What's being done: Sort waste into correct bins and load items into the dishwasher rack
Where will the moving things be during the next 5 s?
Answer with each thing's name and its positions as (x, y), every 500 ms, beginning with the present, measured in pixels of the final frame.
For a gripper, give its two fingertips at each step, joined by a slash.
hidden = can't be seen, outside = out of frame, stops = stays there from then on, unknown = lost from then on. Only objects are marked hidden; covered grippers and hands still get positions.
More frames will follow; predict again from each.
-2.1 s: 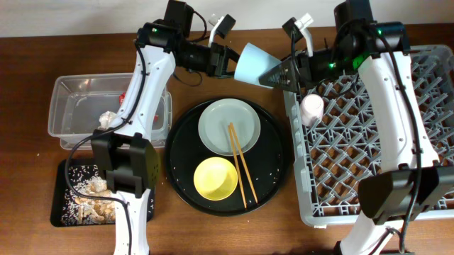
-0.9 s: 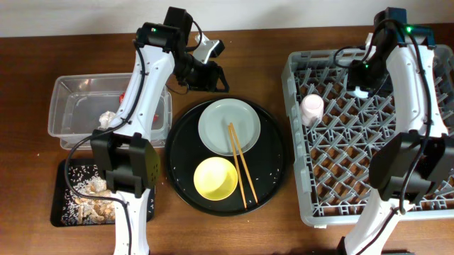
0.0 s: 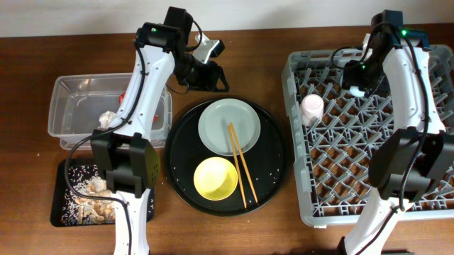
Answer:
light blue cup: (356, 84) (345, 89) (343, 91) hidden (343, 91) stops
wooden chopstick: (244, 163) (244, 163) (244, 163) (244, 163) (244, 163) (244, 163) (245, 162) (269, 153) (356, 120) (400, 117) (371, 126)
robot's left gripper: (216, 88)/(228, 89) (204, 88)/(218, 89) (190, 99)/(201, 100) (175, 144)/(186, 146) (180, 165)/(195, 166) (138, 143)/(168, 136) stops
robot's right gripper: (345, 88)/(368, 92) (330, 84)/(357, 90) (268, 111)/(286, 108) (265, 114)/(286, 111) (250, 145)/(270, 140) (240, 155)/(255, 149) (248, 169)/(256, 166) (253, 157)/(253, 157) (352, 121)/(353, 121) (398, 124)/(398, 124) (362, 125)/(362, 125)

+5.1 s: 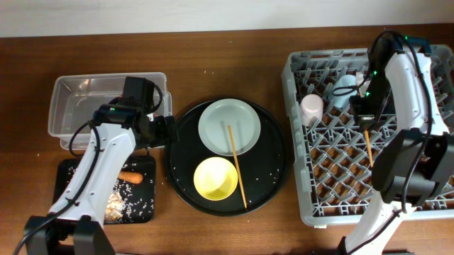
wooden chopstick: (365, 127) (353, 138) (347, 141) (344, 143) (345, 144) hidden hidden (345, 144) stops
wooden chopstick: (238, 166) (238, 166) (238, 166) (238, 166) (238, 166) (260, 155) (296, 136) (342, 135) (337, 140) (331, 146) (330, 147)
robot's right gripper: (362, 132)/(363, 132) (351, 140)/(351, 140) (343, 144)/(354, 143) (306, 112)/(319, 114) (226, 128)/(246, 123) (231, 139)/(237, 137) (257, 116)/(257, 116) (330, 101)/(331, 101) (314, 97)/(327, 97) (225, 143)/(236, 138) (228, 175)/(236, 170)

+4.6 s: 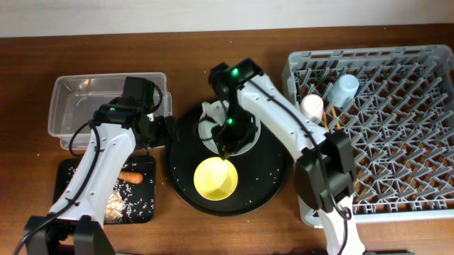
yellow bowl: (216, 178) (216, 178) (214, 180) (213, 164) (287, 109) (397, 43) hidden (451, 91) (436, 56) (433, 50) (433, 50)
robot's right gripper: (224, 157)/(234, 152) (229, 174)/(235, 170) (229, 172)/(233, 170) (229, 170)/(230, 170) (290, 89)/(290, 89) outside outside outside (403, 77)/(415, 75) (440, 27)/outside (451, 45)/outside

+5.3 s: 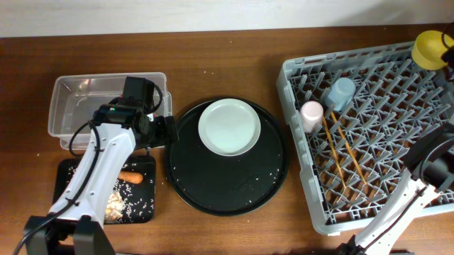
yellow bowl: (433, 50) (433, 50) (433, 50) (433, 50) (431, 48) (427, 44) hidden hidden (441, 91) (441, 91) (411, 84)
robot's right gripper: (451, 56)/outside (450, 68)/(450, 68) (448, 74)/(449, 75) (448, 54)/outside (441, 61)/(443, 64) (441, 57)/(441, 57) outside (429, 77)/(429, 77) (443, 80)/(443, 80) (447, 75)/(447, 75) (389, 70)/(407, 54)

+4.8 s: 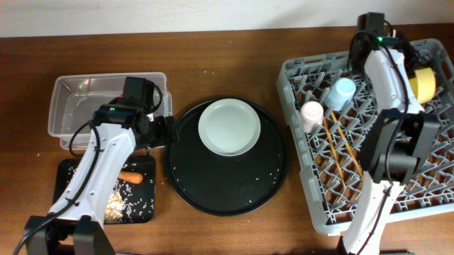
yellow bowl: (422, 85) (394, 84) (394, 84) (394, 84) (395, 84) (396, 84) (397, 84) (397, 84) (397, 84) hidden hidden
pale grey plate: (229, 127) (229, 127) (229, 127) (229, 127) (229, 127) (229, 127) (229, 127) (229, 127) (231, 118) (351, 85) (399, 78)
robot's right gripper: (419, 73)/(429, 65) (358, 77)/(377, 65) (292, 74)/(306, 71) (282, 81)/(294, 78) (289, 85)/(290, 85) (284, 80)/(292, 78) (252, 90)/(261, 88) (254, 123)/(261, 122) (259, 108)/(260, 108) (412, 46)/(412, 46) (437, 61)/(437, 60)

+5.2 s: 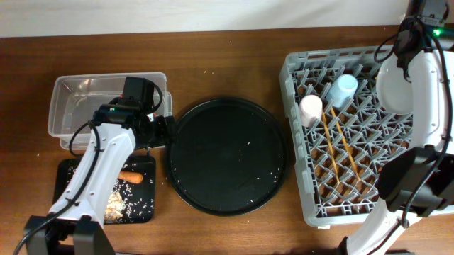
pale grey plate: (399, 82) (387, 94) stops
robot's left gripper: (136, 144)/(171, 136) (136, 144)/(171, 136) (136, 144)/(171, 136) (136, 144)/(171, 136) (136, 144)/(171, 136) (136, 144)/(171, 136) (136, 144)/(171, 136) (136, 144)/(171, 136) (137, 142)/(171, 134) (121, 151)/(158, 144) (126, 162)/(159, 157)
robot's right gripper: (438, 63)/(438, 63) (396, 69)/(416, 60) (313, 71)/(344, 49) (312, 71)/(343, 49) (396, 79)/outside (358, 121)/(424, 97) (315, 152)/(355, 142) (311, 158)/(347, 151) stops

